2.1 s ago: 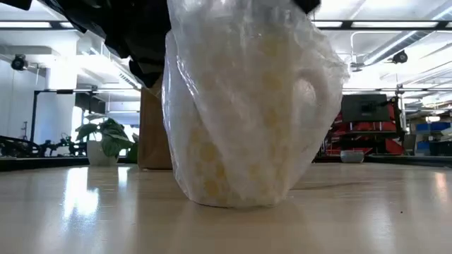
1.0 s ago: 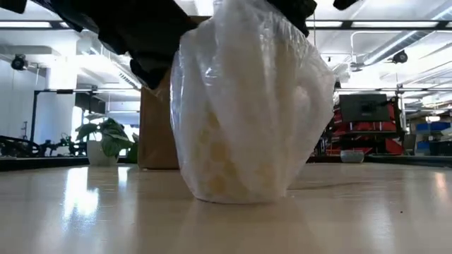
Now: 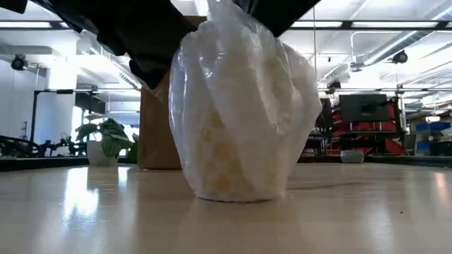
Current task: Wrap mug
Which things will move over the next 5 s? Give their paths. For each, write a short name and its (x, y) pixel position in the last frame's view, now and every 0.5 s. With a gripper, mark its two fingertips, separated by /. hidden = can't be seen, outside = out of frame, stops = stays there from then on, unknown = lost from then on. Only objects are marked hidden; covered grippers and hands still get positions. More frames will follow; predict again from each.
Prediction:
yellow-dotted white mug: (241, 116) (236, 116) (232, 116) (234, 116) (236, 116) (237, 115) (242, 115) (249, 116) stops
clear bubble wrap sheet: (242, 106) (237, 106) (232, 107) (235, 106) (238, 105) (239, 104) (244, 104) stops
left gripper: (222, 51)/(199, 73) (218, 56)/(199, 76) (213, 61)/(199, 78) (215, 61)/(204, 76) (217, 60)/(207, 73) (218, 49)/(208, 57) (220, 48)/(212, 55) (225, 62)/(217, 69) stops
right gripper: (247, 55)/(237, 51) (246, 65)/(238, 62) (246, 75)/(239, 73) (246, 63)/(239, 61) (244, 48)/(236, 45) (252, 57)/(244, 55) (257, 53)/(248, 51) (257, 36)/(246, 33) (262, 61)/(252, 58) (260, 42)/(239, 37) (256, 34)/(230, 29)

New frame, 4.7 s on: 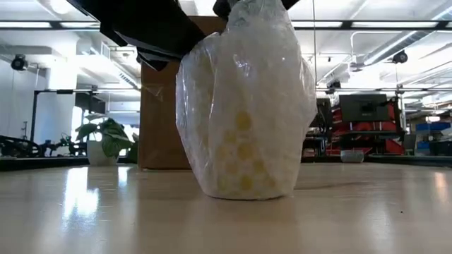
right gripper: (258, 30)/(232, 24) (254, 37)/(229, 32) (250, 45)/(226, 40) (248, 58)/(226, 53) (248, 69)/(227, 63) (240, 62)/(223, 55) (222, 51)/(215, 45) (247, 47)/(236, 42) (232, 51)/(223, 45) (241, 50)/(233, 45) (266, 30)/(260, 28)

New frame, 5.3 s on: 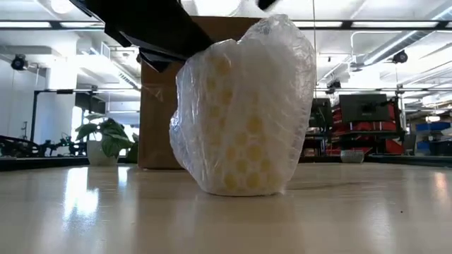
yellow-dotted white mug: (246, 116) (246, 116) (236, 61) (226, 6) hidden hidden hidden hidden hidden hidden hidden
clear bubble wrap sheet: (244, 110) (243, 115) (232, 61) (220, 4) (214, 1) hidden hidden hidden hidden hidden hidden
left gripper: (229, 64)/(221, 71) (229, 56)/(215, 62) outside outside outside outside outside outside outside outside (113, 56)/(86, 82)
right gripper: (264, 10)/(260, 7) (271, 70)/(235, 43) outside outside outside (230, 55)/(213, 51) (232, 88)/(210, 81) (241, 75)/(215, 70) (244, 32)/(259, 31) (265, 32)/(298, 39) (302, 58)/(335, 75)

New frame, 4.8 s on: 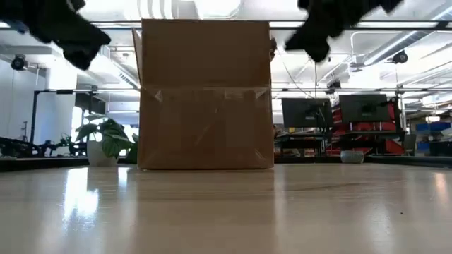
left gripper: (111, 40)/(86, 69) (117, 71)/(87, 93) (124, 57)/(90, 84) (125, 56)/(91, 85) (125, 59)/(91, 87) (123, 47)/(96, 80) (118, 46)/(92, 80) (120, 64)/(86, 90) (121, 75)/(91, 97) (119, 72)/(92, 97) (118, 70)/(91, 98)
right gripper: (285, 49)/(319, 62) (322, 66)/(354, 91) (342, 62)/(369, 99) (349, 68)/(379, 103) (349, 74)/(382, 105) stops

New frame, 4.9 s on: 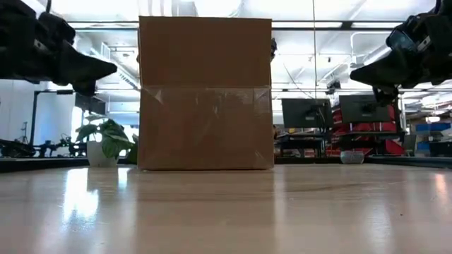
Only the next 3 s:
left gripper: (118, 68)/(92, 97) (121, 75)/(89, 103) (123, 88)/(98, 108) (124, 98)/(105, 114) (123, 104)/(101, 116) (122, 109)/(97, 118) (122, 110)/(97, 119)

